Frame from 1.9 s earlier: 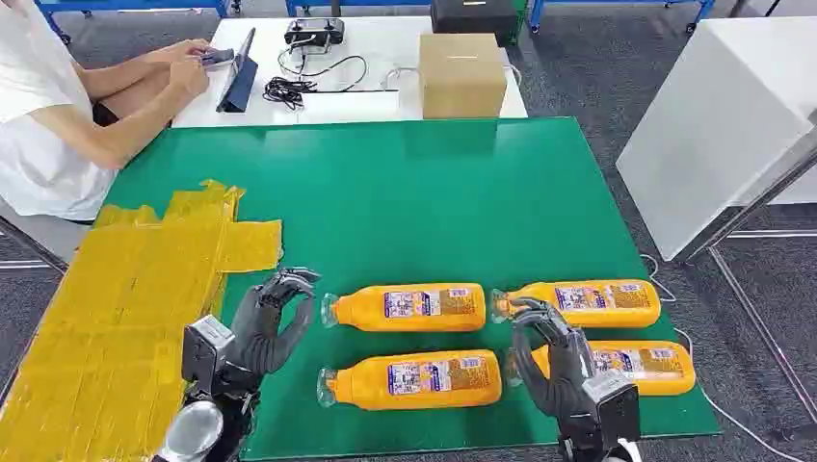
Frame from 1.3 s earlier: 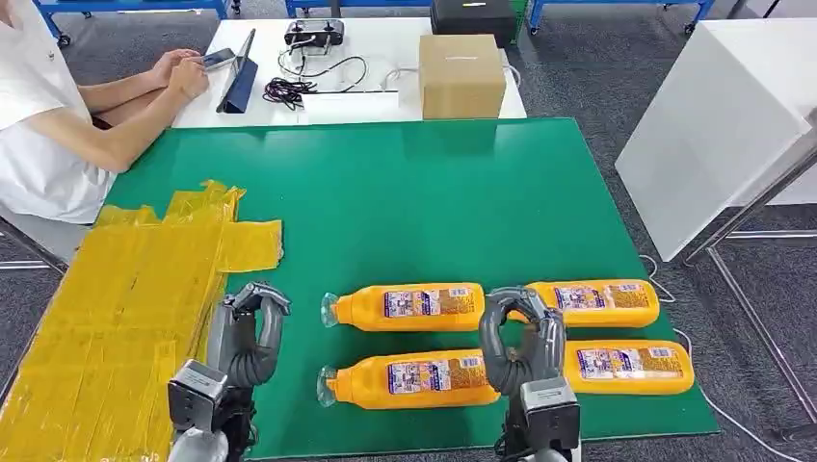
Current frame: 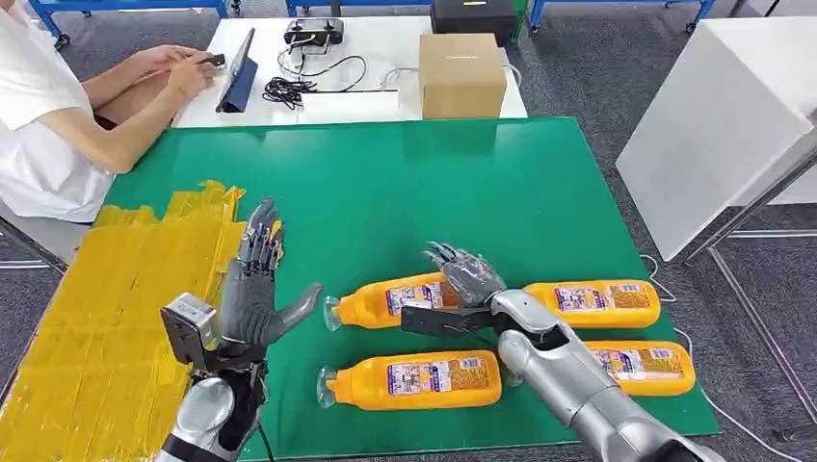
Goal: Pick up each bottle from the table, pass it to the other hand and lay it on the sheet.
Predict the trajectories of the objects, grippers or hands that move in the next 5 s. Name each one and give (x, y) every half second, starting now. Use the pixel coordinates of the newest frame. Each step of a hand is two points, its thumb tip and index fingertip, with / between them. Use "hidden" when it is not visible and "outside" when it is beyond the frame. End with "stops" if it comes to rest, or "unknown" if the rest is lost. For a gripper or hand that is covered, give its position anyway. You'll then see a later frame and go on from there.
orange detergent bottle: (407, 300) (407, 295) (407, 295) (399, 277) (430, 238) (454, 217) (371, 244) (360, 245) (364, 247) (391, 236) (363, 249)
left robot hand: (318, 286)/(277, 226) (324, 283)/(280, 225) (329, 282)/(290, 227) (333, 290)/(292, 235) (350, 304)/(309, 242) (366, 308)/(329, 243) (355, 277)/(322, 213) (348, 279)/(315, 216) (355, 291)/(327, 227) (357, 286)/(341, 231) (358, 289)/(328, 229)
right robot hand: (431, 313)/(425, 251) (434, 310)/(434, 258) (434, 309)/(434, 255) (428, 310)/(432, 255) (439, 287)/(464, 238) (440, 277)/(484, 230) (374, 304)/(407, 240) (361, 303)/(395, 239) (359, 302)/(393, 243) (377, 294)/(418, 240) (363, 303)/(391, 240)
person's right hand: (207, 56)/(214, 65) (206, 59)/(216, 64) (194, 52)/(214, 64) (185, 57)/(216, 66) (183, 59)/(217, 66) (186, 57)/(217, 68) (192, 56)/(217, 68) stops
person's left hand: (193, 55)/(204, 52) (193, 55)/(206, 51) (183, 56)/(199, 51) (179, 54)/(191, 48) (178, 54)/(188, 48) (177, 55)/(186, 49) (180, 56)/(198, 49) stops

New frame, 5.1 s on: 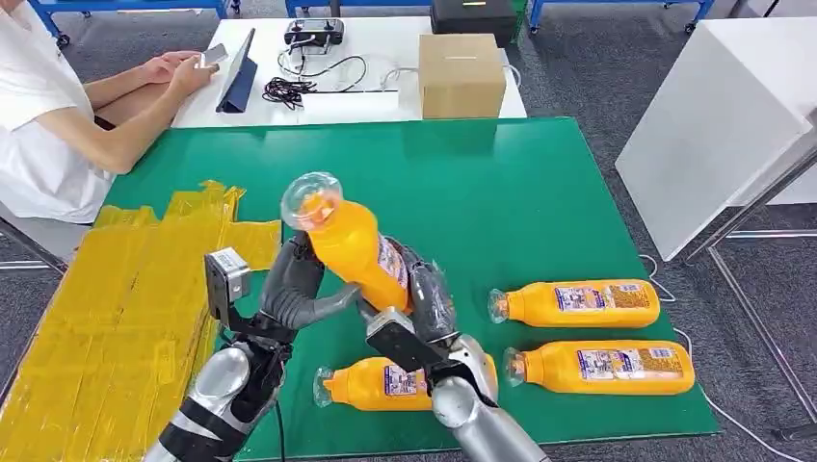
orange detergent bottle: (357, 251) (341, 258) (324, 264) (307, 268) (291, 260) (276, 253) (207, 238) (171, 242) (183, 272) (192, 283) (199, 280)
left robot hand: (359, 290)/(325, 228) (353, 287)/(331, 226) (348, 285)/(336, 223) (342, 281)/(336, 221) (333, 269)/(317, 220) (324, 257)/(299, 219) (248, 251)/(236, 204) (205, 258)/(202, 209) (212, 284)/(211, 242) (221, 294)/(223, 249) (232, 294)/(237, 239)
right robot hand: (360, 305)/(386, 240) (355, 311)/(371, 244) (350, 318)/(357, 247) (345, 325)/(347, 250) (340, 335)/(355, 249) (336, 345)/(363, 248) (376, 335)/(420, 233) (403, 326)/(456, 223) (408, 317)/(461, 218) (408, 311)/(460, 213) (405, 305)/(454, 208)
person's left hand: (183, 59)/(200, 54) (181, 58)/(199, 53) (180, 57)/(197, 52) (179, 56)/(195, 51) (179, 56)/(195, 51) (179, 56)/(194, 51) (180, 56)/(195, 51) (180, 56)/(195, 51) outside outside (56, 4)/(63, 0)

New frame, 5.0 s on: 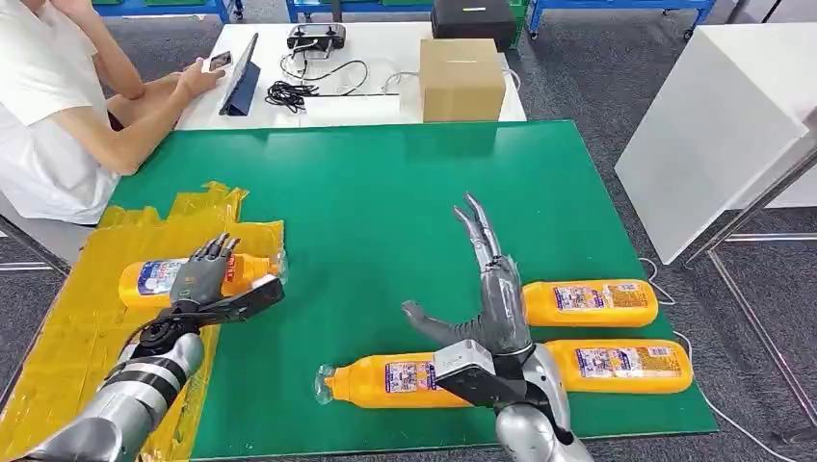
orange detergent bottle: (410, 382) (410, 382) (410, 382) (410, 382) (410, 382) (410, 382) (410, 382) (410, 380) (406, 373) (398, 362) (389, 350)
left robot hand: (232, 294)/(237, 239) (254, 305)/(263, 244) (285, 329)/(277, 243) (270, 343)/(260, 257) (278, 333)/(267, 257) (285, 332)/(274, 260) (283, 347)/(269, 273) (285, 348)/(271, 273) (288, 349)/(278, 273) stops
right robot hand: (405, 305)/(454, 208) (405, 305)/(453, 208) (401, 318)/(420, 226) (401, 362)/(378, 280) (400, 445)/(361, 359) (419, 459)/(378, 379) (442, 430)/(411, 354) (447, 417)/(422, 342) (444, 407)/(426, 333) (437, 401)/(422, 329) (429, 394)/(417, 325)
person's left hand: (56, 4)/(63, 0) (47, 8)/(41, 0) (41, 9)/(32, 0) (41, 9)/(32, 0) (41, 9)/(32, 0) (41, 9)/(32, 0) (45, 6)/(37, 0) outside outside outside outside

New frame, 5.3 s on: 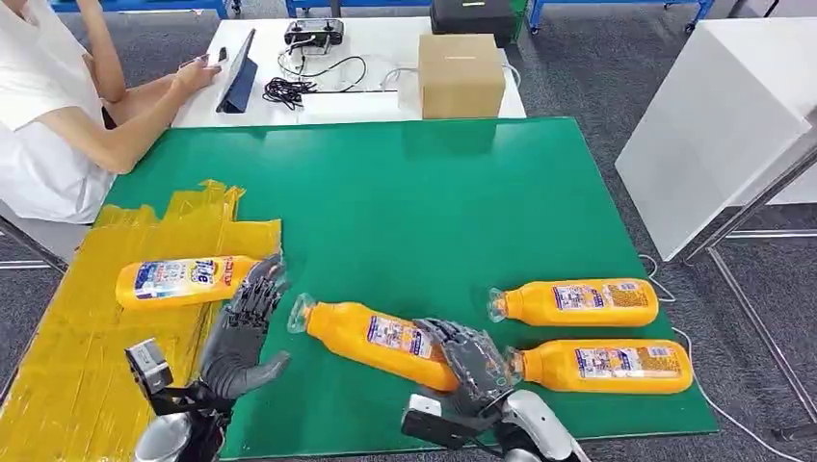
orange detergent bottle: (384, 343) (417, 281) (393, 261) (356, 265) (318, 273) (281, 281) (276, 277) (261, 258) (213, 219) (218, 228) (201, 237)
left robot hand: (287, 356)/(283, 278) (300, 342)/(285, 274) (325, 332)/(327, 270) (326, 325)/(334, 263) (321, 319)/(329, 255) (315, 313)/(325, 247) (315, 302)/(313, 246) (303, 276)/(285, 237) (254, 234)/(241, 199) (234, 244)/(241, 199) (218, 249)/(224, 209)
right robot hand: (425, 391)/(415, 323) (426, 343)/(452, 278) (402, 330)/(433, 264) (374, 333)/(398, 264) (347, 338)/(363, 267) (320, 342)/(327, 270) (312, 341)/(317, 263) (315, 342)/(327, 254) (364, 334)/(416, 237) (421, 301)/(495, 214) (426, 298)/(500, 212)
person's right hand: (206, 59)/(220, 69) (205, 60)/(220, 68) (203, 60)/(220, 68) (203, 59)/(219, 68) (202, 58)/(218, 68) (202, 58)/(217, 68) (202, 59)/(217, 72) (201, 61)/(219, 78) (204, 62)/(225, 71) (210, 58)/(224, 51) (183, 87)/(197, 90)

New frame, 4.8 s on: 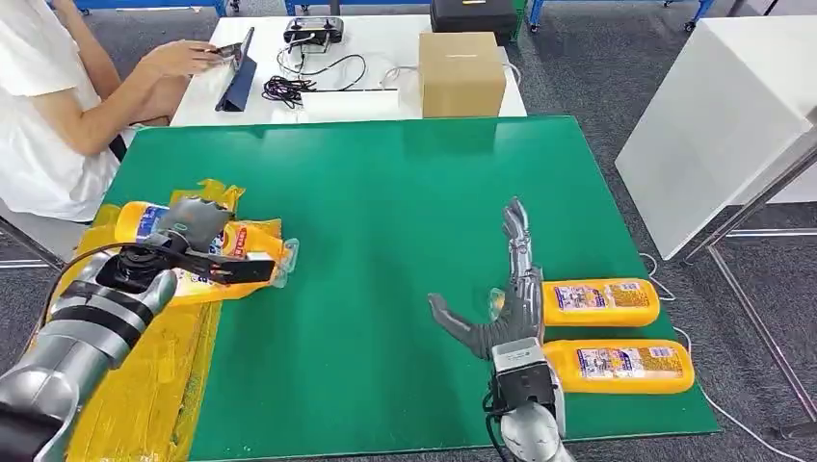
orange detergent bottle: (198, 281) (198, 283) (196, 307) (193, 336) (195, 347) (205, 329) (214, 312) (220, 307) (222, 320) (205, 320) (174, 237)
orange detergent bottle: (204, 237) (196, 236) (201, 246) (210, 258) (191, 259) (128, 242) (66, 225) (74, 193) (190, 138) (213, 128) (213, 128)
left robot hand: (223, 249)/(229, 211) (211, 249)/(217, 207) (215, 256)/(222, 215) (224, 265)/(231, 225) (235, 273)/(238, 229) (246, 278)/(242, 225) (258, 283)/(246, 221) (269, 290)/(253, 223) (279, 299)/(265, 235) (282, 298)/(267, 237) (285, 291)/(270, 232)
right robot hand: (430, 297)/(506, 213) (421, 298)/(492, 211) (408, 299)/(474, 210) (394, 301)/(456, 210) (397, 303)/(451, 213) (427, 306)/(466, 221) (457, 309)/(481, 229) (501, 306)/(512, 232) (565, 294)/(565, 227) (589, 298)/(581, 239) (604, 310)/(597, 259)
person's right hand: (208, 56)/(220, 49) (144, 134)/(164, 153) (132, 145)/(151, 161) (132, 140)/(148, 145) (120, 145)/(137, 142) (89, 166)/(112, 159) (57, 188)/(88, 176) (75, 195)/(105, 188) (168, 180)/(187, 193) (178, 243)/(159, 271) (169, 221)/(158, 246)

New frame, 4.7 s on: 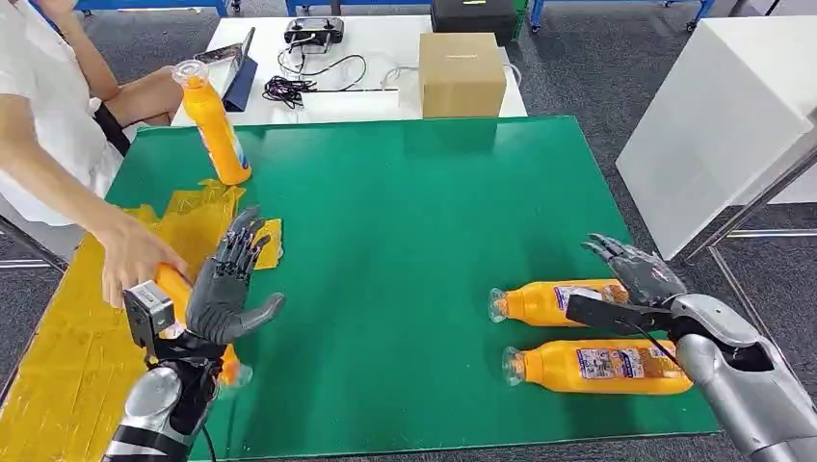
orange detergent bottle: (194, 320) (160, 182) (148, 128) stops
orange detergent bottle: (580, 304) (580, 304) (574, 303) (532, 294) (494, 267) (474, 232) (463, 212) (382, 231) (341, 240) (306, 248) (287, 240)
left robot hand: (282, 297)/(267, 237) (288, 286)/(272, 229) (294, 283)/(276, 225) (299, 284)/(280, 225) (316, 290)/(300, 228) (341, 300)/(329, 232) (363, 305)/(355, 234) (369, 299)/(356, 231) (358, 298)/(353, 226) (346, 297)/(347, 223) (332, 280)/(329, 222)
right robot hand: (595, 301)/(583, 245) (609, 316)/(606, 268) (605, 322)/(605, 272) (563, 316)/(563, 266) (524, 299)/(530, 253) (498, 276)/(513, 231) (463, 265)/(503, 226) (380, 286)/(420, 237) (349, 304)/(384, 248) (322, 320)/(351, 257) (319, 315)/(340, 249)
person's right hand: (188, 273)/(147, 306) (157, 187)/(166, 206) (156, 107)/(176, 117) (187, 64)/(203, 64) (204, 55)/(224, 52) (207, 55)/(230, 52) (204, 55)/(221, 54) stops

